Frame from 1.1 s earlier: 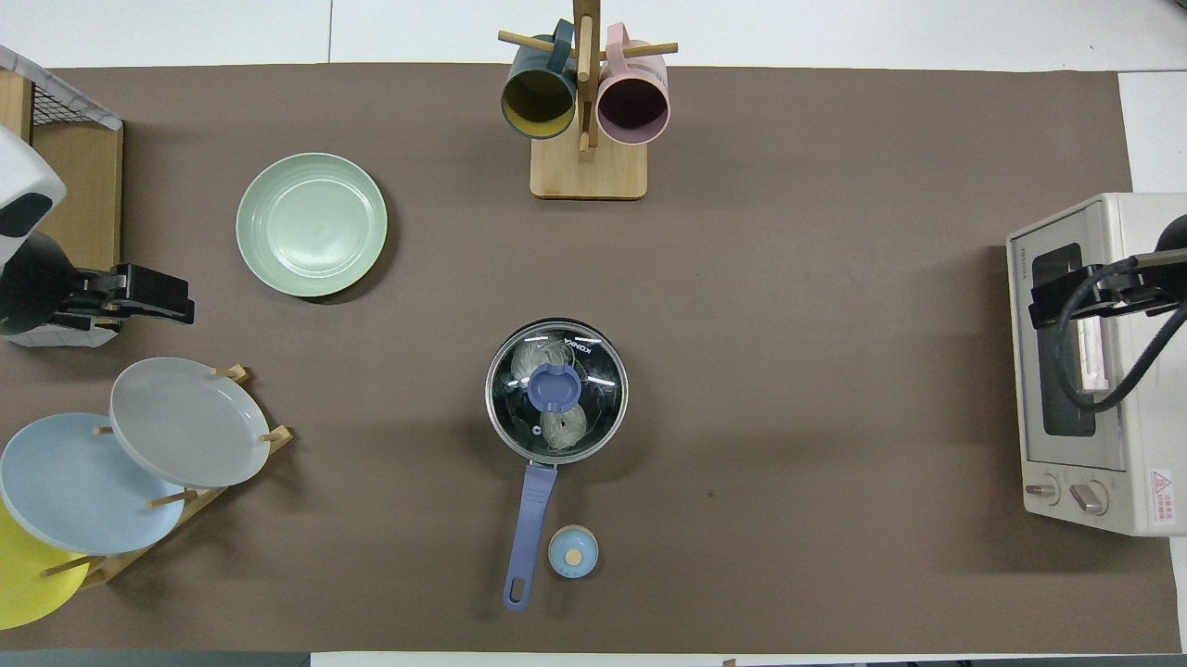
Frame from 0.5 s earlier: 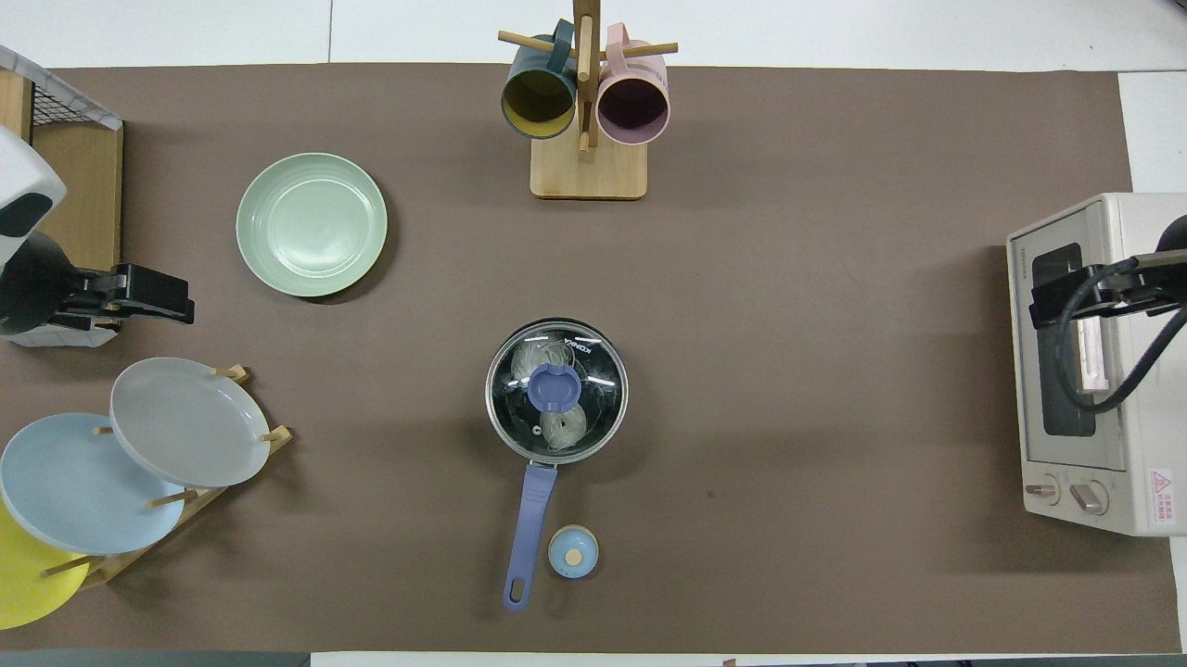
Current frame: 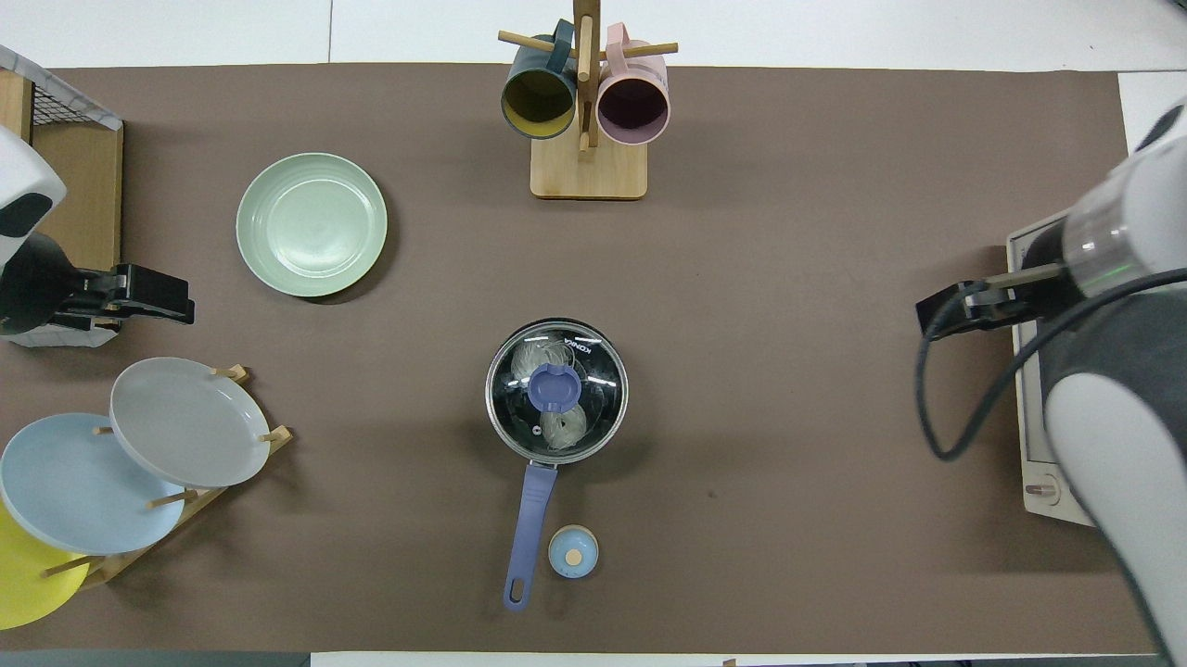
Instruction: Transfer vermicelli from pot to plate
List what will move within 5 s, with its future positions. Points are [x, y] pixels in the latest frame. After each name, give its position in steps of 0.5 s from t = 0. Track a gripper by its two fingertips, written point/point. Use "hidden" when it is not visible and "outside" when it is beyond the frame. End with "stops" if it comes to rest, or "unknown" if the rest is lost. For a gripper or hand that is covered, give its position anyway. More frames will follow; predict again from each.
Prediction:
glass lid with blue knob: [556, 389] [556, 389] [556, 389] [556, 389] hidden hidden hidden hidden [701, 296] [810, 256] [850, 248]
robot's left gripper: [182, 310]/[84, 317] [182, 310]/[84, 317] [182, 310]/[84, 317] [182, 310]/[84, 317] [182, 310]/[84, 317] [182, 310]/[84, 317] [186, 311]/[88, 317] [185, 311]/[87, 317] [235, 317]/[138, 321] [581, 396]/[506, 403] [585, 382]/[517, 389]
robot's right gripper: [1044, 310]/[939, 327] [773, 336]/[681, 338] [617, 369]/[535, 367] [594, 386]/[517, 384] [590, 390]/[525, 389] [584, 392]/[529, 393] [582, 389]/[530, 390] [630, 342]/[577, 351] [758, 272]/[707, 289] [885, 228]/[840, 251] [882, 236]/[840, 258]

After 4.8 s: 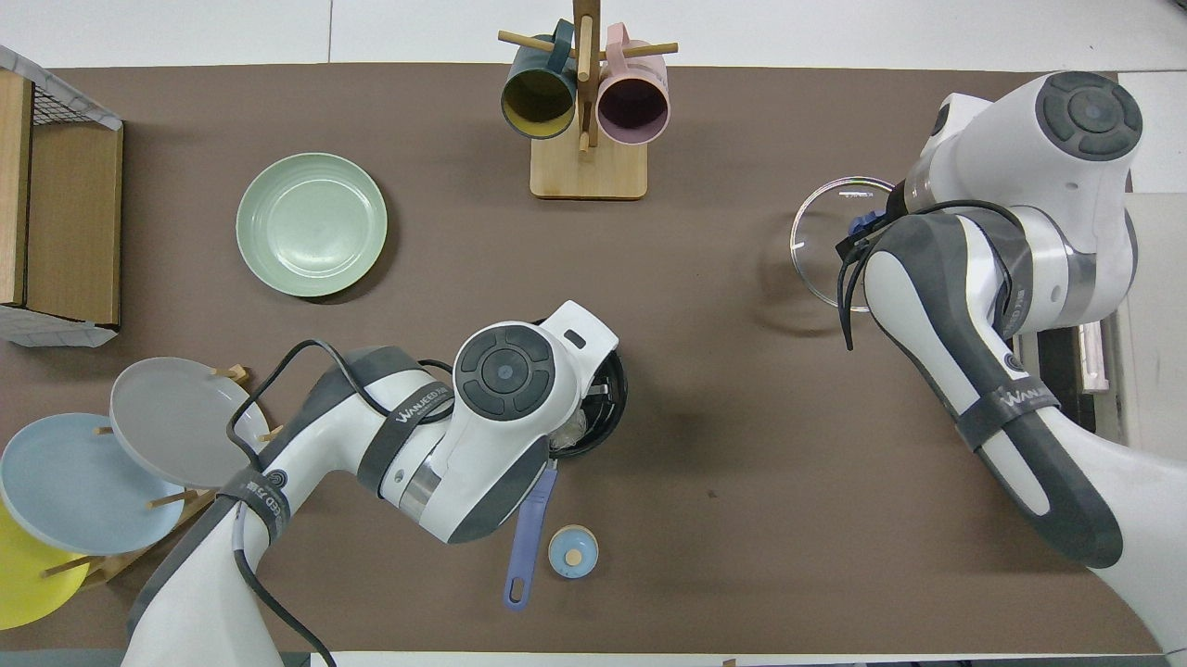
glass lid with blue knob: [857, 245] [839, 253] [829, 259] stops
white vermicelli bundle: [551, 389] [551, 389] [551, 389] [551, 386] [421, 326] [289, 246] [308, 233] stops
robot's left gripper: [586, 388]/[517, 395] [587, 381]/[521, 388] [570, 385]/[537, 386] [548, 371]/[534, 372] [339, 269]/[323, 272] [281, 221]/[268, 224] [306, 221]/[294, 222] [291, 214]/[241, 217] [167, 257]/[72, 267] [187, 306]/[92, 317] [176, 305]/[78, 314]
robot's right gripper: [891, 232]/[848, 254] [872, 236]/[832, 257] [869, 242]/[819, 267] [909, 231]/[844, 262] [1029, 270]/[944, 299] [1068, 318]/[976, 345] [1093, 322]/[997, 342] [1117, 318]/[1020, 335] [1131, 314]/[1032, 330] stops

